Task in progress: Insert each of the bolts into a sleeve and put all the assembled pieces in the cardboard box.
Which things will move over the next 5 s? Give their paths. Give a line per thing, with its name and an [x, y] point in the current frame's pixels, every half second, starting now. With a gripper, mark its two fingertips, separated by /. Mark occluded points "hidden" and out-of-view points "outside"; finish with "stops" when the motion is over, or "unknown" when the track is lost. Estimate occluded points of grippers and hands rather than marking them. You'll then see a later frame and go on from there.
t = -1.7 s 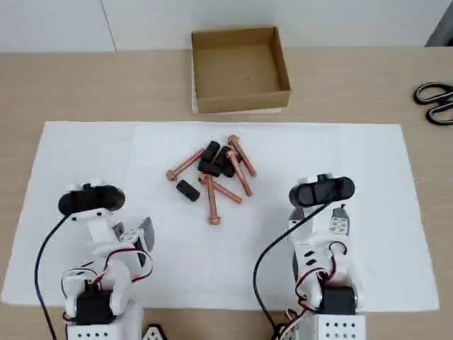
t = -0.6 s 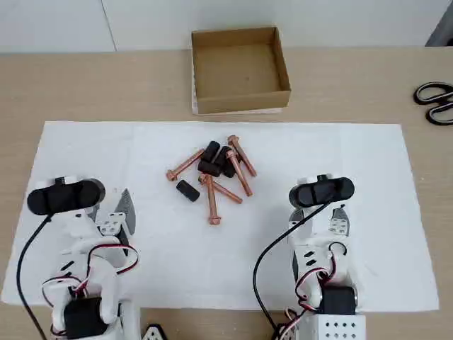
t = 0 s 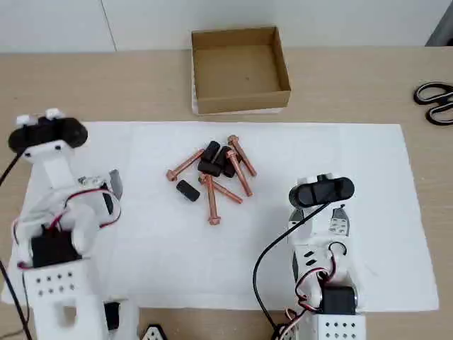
left gripper: [84, 178]/[115, 170] [87, 186]/[119, 182] [90, 192]/[122, 189] [91, 193]/[123, 190] [92, 194]/[124, 191] [86, 197]/[117, 191] [74, 200]/[104, 191] [65, 203]/[94, 191] stops
right gripper: [299, 203]/[340, 204] [306, 200]/[350, 202] [312, 183]/[359, 184] [317, 144]/[367, 143] [323, 106]/[375, 103] [288, 116]/[335, 107] [226, 159]/[264, 143] [177, 194]/[206, 171] [176, 196]/[204, 175] [173, 199]/[201, 178] [168, 201]/[194, 181]

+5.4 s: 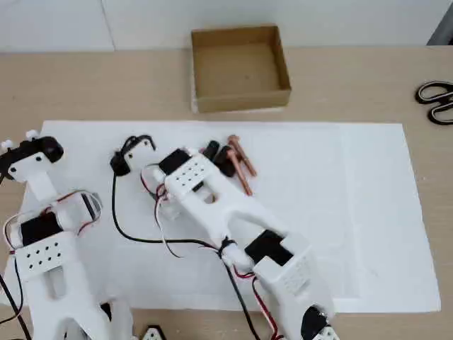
left gripper: [66, 205]/[95, 193] [67, 206]/[96, 195] [69, 206]/[99, 196] [76, 205]/[107, 197] [83, 203]/[114, 198] [85, 203]/[116, 198] [88, 203]/[119, 198] [90, 202]/[121, 197] [88, 200]/[120, 195] [87, 198]/[118, 192] [94, 189]/[125, 185]
right gripper: [176, 203]/[198, 183] [180, 199]/[196, 184] [188, 192]/[199, 180] [214, 169]/[227, 160] [239, 147]/[254, 140] [253, 156]/[268, 151] [268, 166]/[282, 162] [279, 174]/[294, 171] [281, 177]/[296, 173] [283, 179]/[298, 176] [293, 174]/[308, 171]

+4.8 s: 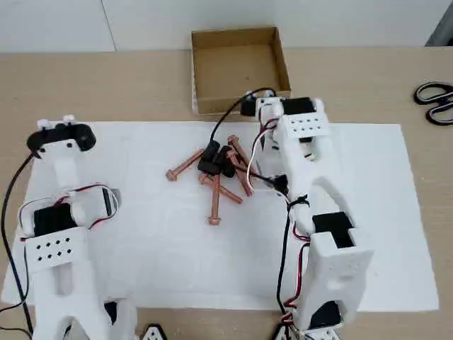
copper bolt: [239, 172] [239, 172] [239, 172] [239, 172] [239, 172] [239, 172] [239, 172] [239, 172] [234, 174] [220, 164] [205, 151]
left gripper: [86, 196]/[118, 191] [105, 177]/[137, 176] [124, 181]/[155, 184] [149, 173]/[179, 178] [208, 156]/[237, 162] [234, 170]/[260, 178] [228, 166]/[255, 174] [226, 165]/[251, 172] [227, 165]/[240, 168] [215, 154]/[225, 157] [200, 141]/[210, 143]
right gripper: [285, 181]/[299, 177] [305, 163]/[320, 163] [313, 157]/[328, 157] [321, 157]/[337, 158] [344, 159]/[360, 162] stops

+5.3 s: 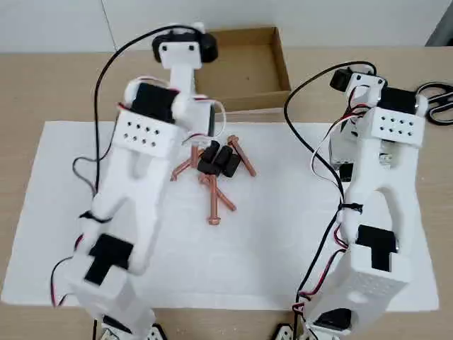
black sleeve: hidden hidden hidden hidden hidden hidden hidden hidden [316, 146] [311, 154] [306, 161]
copper bolt: [195, 142] [144, 194] [125, 208] [128, 204] [128, 205] [128, 205] [122, 196] [114, 185] [114, 194] [127, 189] [140, 184]
left gripper: [190, 132]/[200, 135] [141, 186]/[151, 188] [121, 203]/[131, 206] [125, 198]/[135, 200] [125, 197]/[136, 199] [125, 200]/[135, 202] [119, 190]/[129, 192] [112, 177]/[122, 178] [112, 185]/[122, 186] [124, 178]/[134, 179] [136, 170]/[147, 171]
right gripper: [344, 159]/[360, 162] [344, 159]/[360, 162] [342, 159]/[358, 162] [336, 158]/[352, 161] [331, 157]/[347, 159] [331, 157]/[346, 159] [333, 150]/[349, 152] [335, 141]/[351, 142] [307, 149]/[325, 144] [301, 153]/[320, 149] [296, 158]/[315, 154]

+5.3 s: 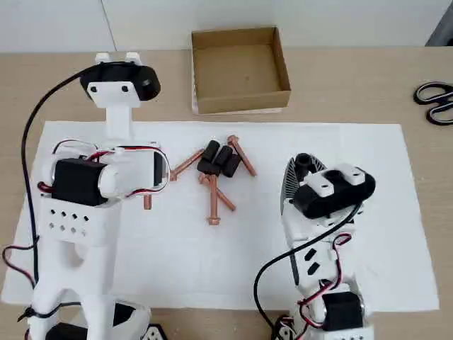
black sleeve: [303, 165] [246, 186] [232, 193] [231, 194] [231, 194] [231, 194] [232, 195] [233, 195] hidden hidden hidden
copper bolt: [147, 181] [172, 148] [159, 145] [166, 148] [194, 151] [216, 154] [219, 156] [222, 159] [226, 164] [229, 171] [228, 180]
left gripper: [142, 166]/[154, 166] [167, 139]/[179, 140] [148, 131]/[163, 131] [154, 132]/[170, 131] [184, 135]/[200, 136] [209, 138]/[224, 139] [212, 141]/[227, 142] [214, 143]/[230, 145] [218, 151]/[234, 152] [223, 161]/[238, 162] [221, 172]/[236, 174]
right gripper: [293, 160]/[312, 157] [236, 185]/[254, 176] [222, 193]/[240, 183] stops

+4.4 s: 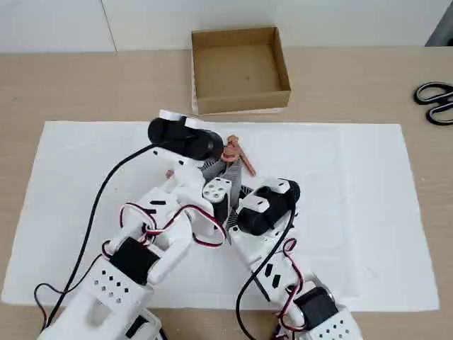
black sleeve: hidden hidden hidden hidden [231, 193] [240, 184] [269, 142] [299, 100] [312, 54] [250, 49] [244, 51]
copper bolt: [229, 170] [228, 179] [227, 185] [227, 187] [228, 187] hidden hidden hidden hidden [249, 44] hidden
left gripper: [223, 159]/[238, 161] [222, 170]/[236, 173] [220, 178]/[236, 181] [220, 180]/[239, 185] [216, 178]/[243, 186] [198, 169]/[224, 176] [151, 175]/[179, 178] [104, 181]/[133, 179] [70, 189]/[101, 184] [75, 201]/[106, 197] [76, 201]/[107, 197]
right gripper: [224, 195]/[241, 186] [223, 195]/[240, 186] [223, 195]/[240, 186] [223, 195]/[240, 186] [222, 195]/[239, 186] [230, 183]/[247, 175] [260, 141]/[278, 134] [291, 98]/[308, 92] [303, 54]/[320, 49] [242, 50]/[257, 46] [237, 53]/[253, 48]

